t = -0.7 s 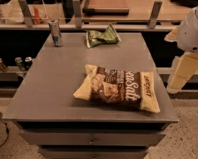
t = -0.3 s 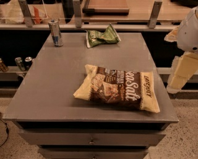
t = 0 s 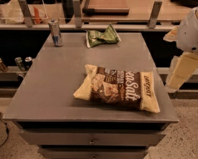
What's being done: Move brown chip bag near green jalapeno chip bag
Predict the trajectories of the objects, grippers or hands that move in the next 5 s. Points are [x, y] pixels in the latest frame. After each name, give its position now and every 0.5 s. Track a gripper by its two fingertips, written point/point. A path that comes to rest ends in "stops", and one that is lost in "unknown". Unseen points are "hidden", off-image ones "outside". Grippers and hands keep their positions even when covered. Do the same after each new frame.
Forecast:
brown chip bag: [118, 89] [118, 89] [118, 89] [118, 88] [118, 88] [122, 78] [126, 70] [129, 61] [132, 47] [135, 35] [134, 30]
robot gripper: [170, 91]/[164, 38] [151, 94]/[146, 48] [141, 97]/[136, 57] [134, 99]/[131, 66] [128, 101]/[125, 74] [130, 89]/[129, 72] [134, 80]/[133, 65] [136, 71]/[136, 57] [138, 56]/[138, 43] [139, 44]/[138, 33] [136, 38]/[135, 29]

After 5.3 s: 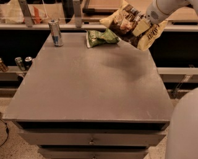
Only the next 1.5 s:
brown chip bag: [133, 27] [131, 27] [130, 28] [130, 29]
robot gripper: [134, 34]/[133, 26] [132, 34]/[131, 25] [130, 34]/[129, 26] [129, 34]/[128, 27]

